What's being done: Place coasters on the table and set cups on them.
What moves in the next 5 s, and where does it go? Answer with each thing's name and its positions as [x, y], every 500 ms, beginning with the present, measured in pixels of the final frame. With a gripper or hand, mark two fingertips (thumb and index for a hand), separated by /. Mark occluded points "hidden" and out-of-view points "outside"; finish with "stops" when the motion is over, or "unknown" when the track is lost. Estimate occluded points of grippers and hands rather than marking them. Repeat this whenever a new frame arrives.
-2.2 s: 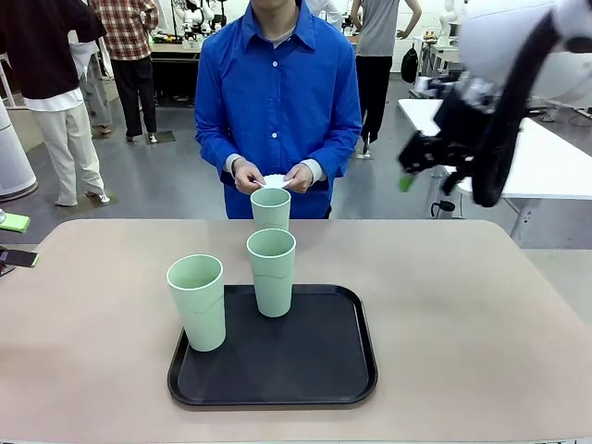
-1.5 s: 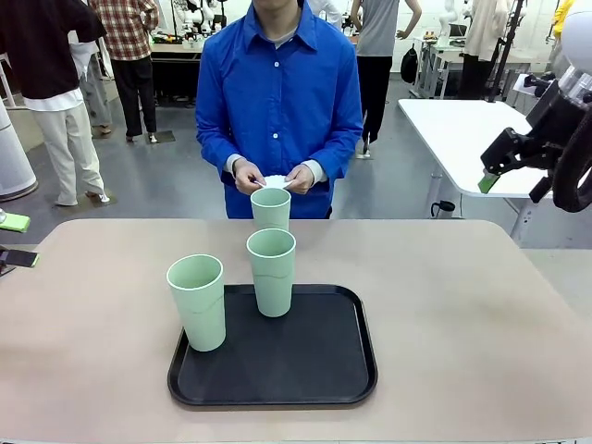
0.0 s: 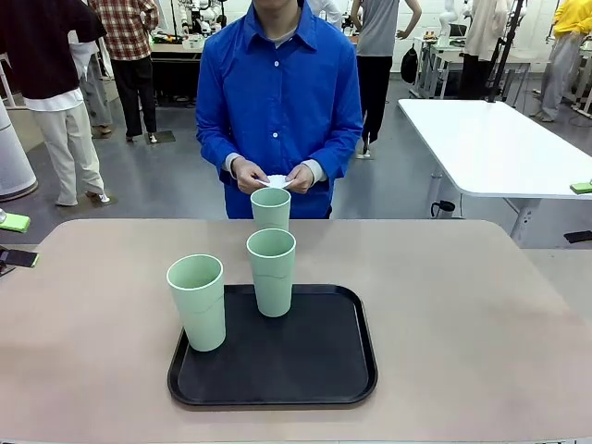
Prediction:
white scalloped coaster: [274, 181] [262, 179] [135, 213] [91, 261] [91, 267] stops
white scalloped coaster: [277, 181] [276, 178] [281, 175] [286, 177] [277, 179] [265, 181] [259, 183] [266, 183] [278, 184] [289, 184] [292, 185]
hand on the left: [268, 180]/[265, 187] [248, 179]/[253, 187] [128, 210]/[109, 212] [87, 254]/[69, 250] [99, 215]/[90, 208] [206, 189]/[202, 191] [258, 182]/[256, 189] [265, 183]/[262, 189] [276, 183]/[271, 188] [284, 183]/[279, 188] [287, 183]/[281, 189]
hand on the right: [287, 179]/[285, 188] [282, 176]/[278, 183] [291, 172]/[279, 179] [295, 175]/[285, 181] [285, 177]/[277, 184] [273, 179]/[268, 186] [268, 180]/[264, 187] [273, 181]/[271, 187] [284, 182]/[283, 189] [292, 183]/[290, 190] [294, 183]/[291, 191]
robot's left gripper: [27, 227]/[35, 260] [27, 227]/[35, 260] [27, 227]/[35, 260] [27, 227]/[35, 260] [27, 227]/[35, 260] [27, 227]/[35, 260] [25, 222]/[34, 253] [28, 209]/[39, 204] [63, 249]/[77, 219] [74, 271]/[88, 237] [76, 270]/[92, 236]

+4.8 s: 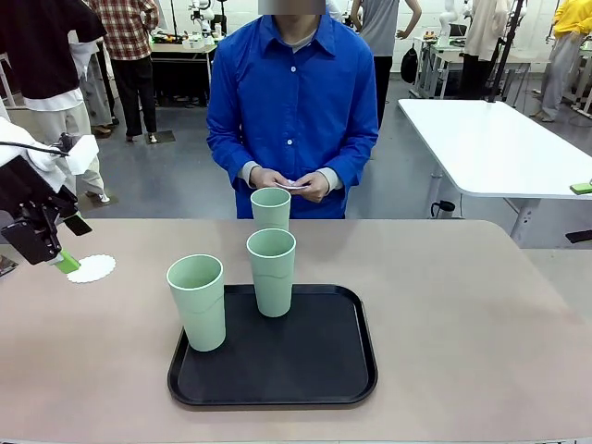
hand on the right: [295, 183]/[291, 191] [293, 183]/[290, 191] [292, 182]/[290, 190] [288, 178]/[289, 186] stops
robot's left gripper: [71, 268]/[85, 234] [101, 269]/[117, 234] [117, 298]/[138, 266] [115, 311]/[139, 284] [116, 313]/[140, 285] [135, 300]/[154, 273] [148, 316]/[169, 286] [155, 318]/[176, 287] [170, 322]/[191, 291] [177, 326]/[197, 296] [186, 333]/[208, 302]

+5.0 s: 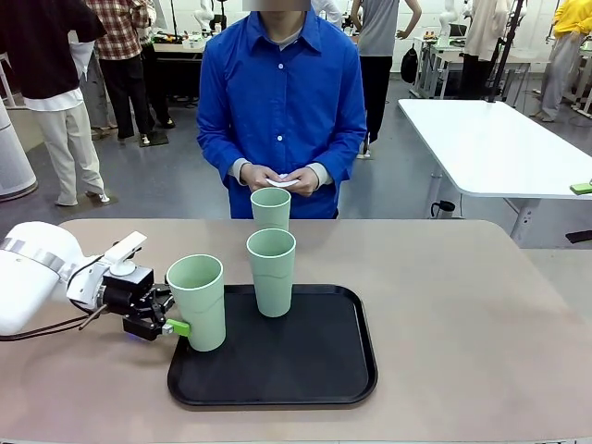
light green cup: [198, 302] [201, 300] [196, 293] [177, 234] [148, 208] [112, 204] [49, 187] [43, 179] [42, 180] [47, 192] [61, 215]
robot's left gripper: [186, 333]/[208, 302] [208, 322]/[213, 314] [192, 325]/[213, 298] [167, 249]/[195, 225] [167, 252]/[196, 228] [117, 234]/[138, 213] [52, 210]/[65, 193] [53, 203]/[63, 187] [50, 203]/[60, 188] [56, 214]/[68, 200] [68, 236]/[79, 219]

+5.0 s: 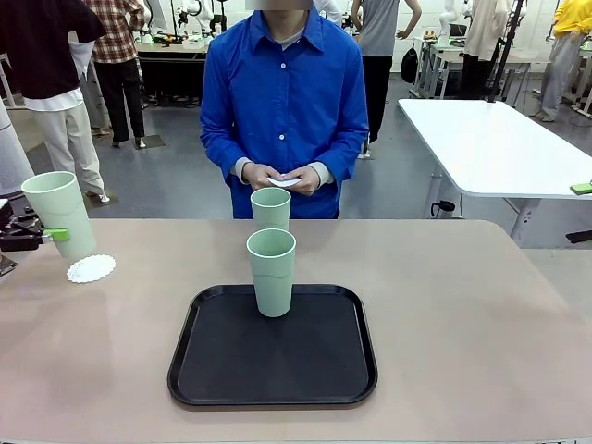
light green cup: [61, 215] [74, 229] [76, 234] [76, 236] stops
robot's left gripper: [68, 236]/[79, 219] [79, 251]/[89, 233] [81, 255]/[90, 238] [81, 257]/[91, 239] [82, 258]/[92, 240] [82, 261]/[92, 242] [79, 263]/[91, 242] [79, 266]/[91, 245] [78, 267]/[91, 246] [75, 265]/[89, 245] [71, 262]/[85, 242]

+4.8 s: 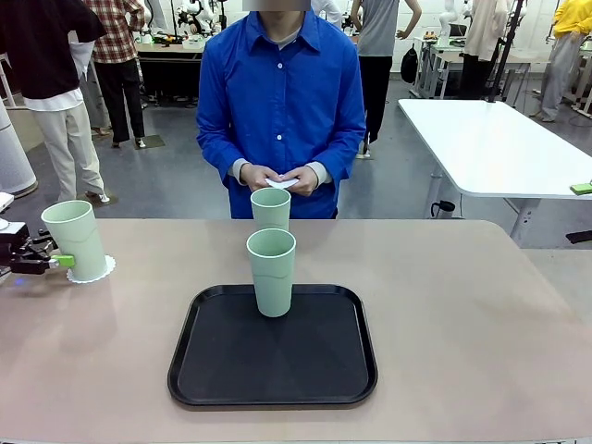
robot's left gripper: [72, 263]/[86, 242] [67, 260]/[81, 240] [53, 260]/[69, 240] [9, 243]/[21, 223] outside outside [4, 219]/outside [4, 219]/outside [5, 219]/outside [5, 219]/outside outside

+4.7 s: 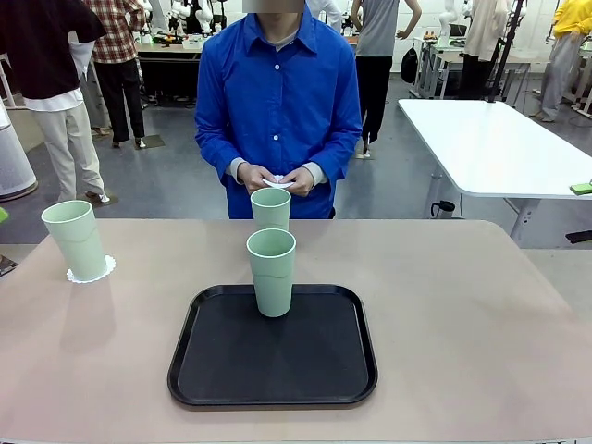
white scalloped coaster: [278, 182] [277, 182] [276, 182] [276, 181] [276, 182] [280, 183] [286, 186] [316, 187] [439, 245] [462, 268] [458, 272]
hand on the right: [280, 180]/[282, 189] [280, 180]/[281, 188] [279, 180]/[281, 188] [279, 180]/[280, 188] [279, 181]/[281, 189] [284, 183]/[286, 191] [291, 187]/[290, 194] [331, 185]/[325, 191] [434, 236]/[442, 233] [454, 256]/[465, 250] [429, 246]/[440, 246]
robot's left gripper: [3, 219]/outside outside outside outside outside outside outside stops

